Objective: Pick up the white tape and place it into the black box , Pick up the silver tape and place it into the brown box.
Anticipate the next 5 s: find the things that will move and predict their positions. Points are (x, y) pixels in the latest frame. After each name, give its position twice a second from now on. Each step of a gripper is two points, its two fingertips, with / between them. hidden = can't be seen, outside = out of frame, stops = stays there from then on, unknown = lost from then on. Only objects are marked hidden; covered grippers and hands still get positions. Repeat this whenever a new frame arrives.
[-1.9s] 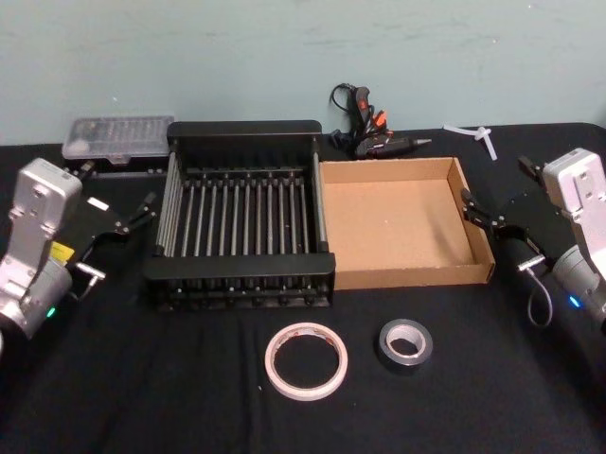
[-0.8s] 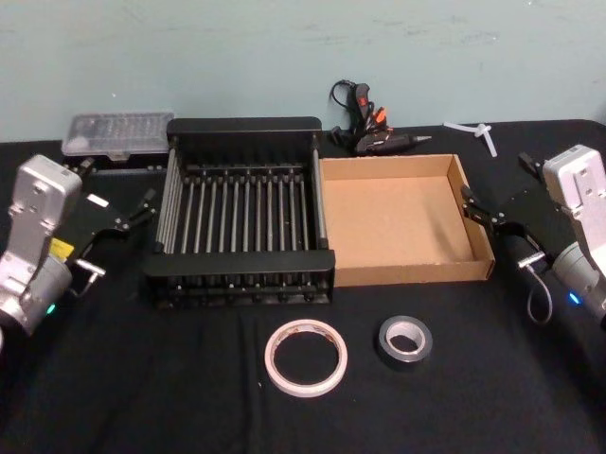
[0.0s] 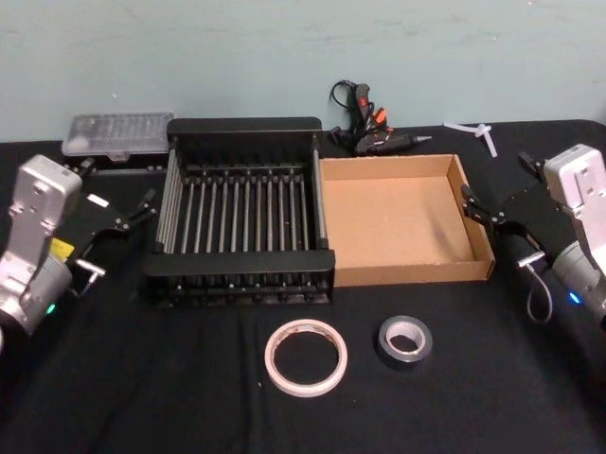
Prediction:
robot's right gripper: (466, 182)/(520, 154) (460, 189)/(514, 163) (450, 204)/(506, 179) (434, 251)/(488, 228) (426, 300)/(478, 277) (418, 320)/(467, 296) (407, 321)/(455, 296) (398, 321)/(445, 296) (397, 327)/(444, 301) (399, 326)/(443, 302) (409, 320)/(432, 307)

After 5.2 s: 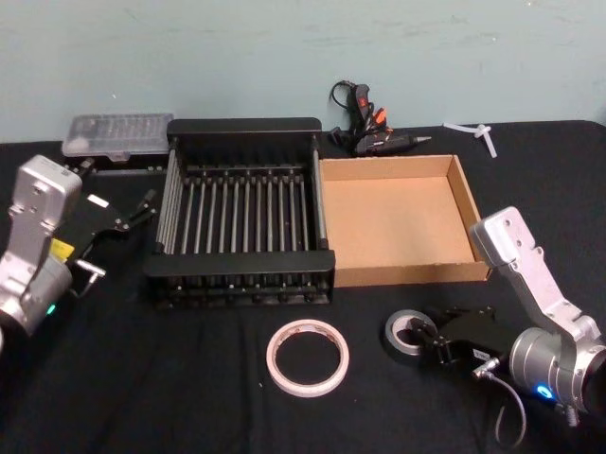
silver tape roll: (410, 336) (408, 335) (416, 288) (426, 227) (426, 183) (408, 180) (394, 197) (392, 204) stops
robot's right gripper: (414, 318)/(429, 310) (417, 314)/(425, 310) (423, 265)/(432, 260) (439, 203)/(448, 198) (434, 152)/(442, 147) (414, 158)/(422, 153) (400, 173)/(408, 168) (394, 175)/(413, 163) (384, 181)/(424, 155) (382, 183)/(426, 154) (390, 182)/(437, 152)

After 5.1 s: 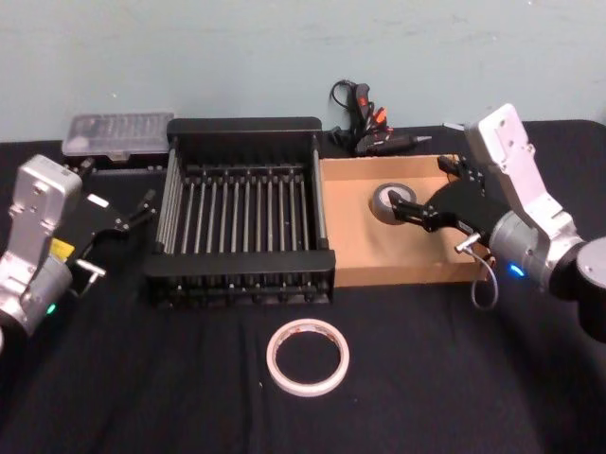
robot's right gripper: (392, 188)/(438, 158) (377, 236)/(424, 203) (351, 301)/(397, 267) (334, 340)/(379, 305) (324, 354)/(367, 318) (316, 352)/(358, 316) (307, 347)/(349, 311) (301, 344)/(343, 308) (298, 348)/(340, 311) stops

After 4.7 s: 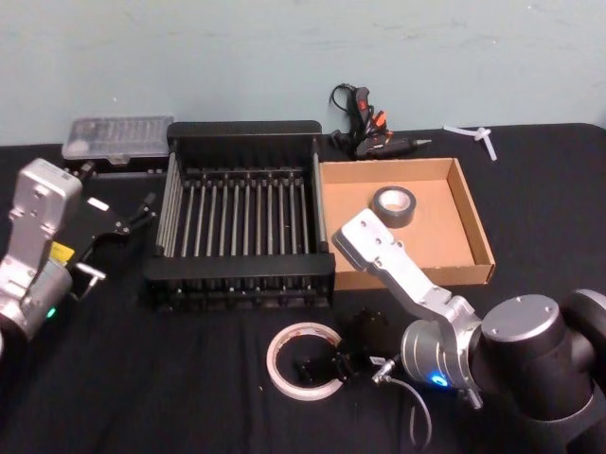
white tape roll: (307, 359) (307, 359) (307, 359) (303, 362) (299, 365) (300, 350) (301, 335) (309, 294) (314, 229) (294, 184) (262, 163)
robot's right gripper: (298, 352)/(339, 315) (297, 353)/(339, 316) (296, 353)/(338, 316) (301, 348)/(332, 320) (312, 340)/(324, 329) (317, 336)/(322, 332) (318, 308)/(323, 304) (324, 270)/(329, 265) (338, 192)/(344, 188) (316, 142)/(321, 137) (278, 130)/(282, 125)

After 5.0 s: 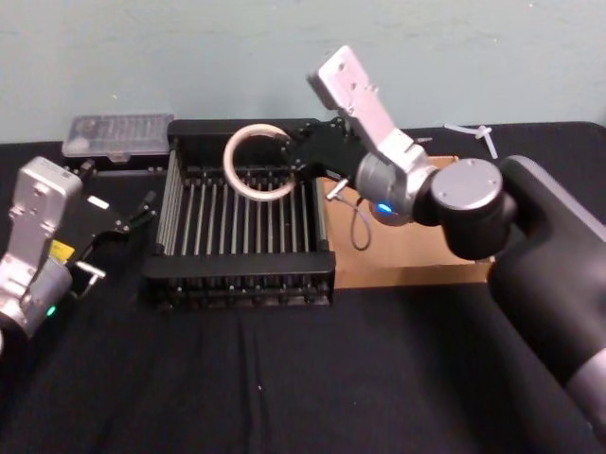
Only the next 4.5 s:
white tape roll: (262, 163) (253, 184) (259, 209) stops
robot's right gripper: (278, 130)/(282, 125) (267, 152)/(272, 148) (264, 153)/(274, 143) (254, 161)/(281, 133) (249, 165)/(287, 128) (293, 142)/(336, 105) (377, 156)/(427, 124) (401, 194)/(452, 167) stops

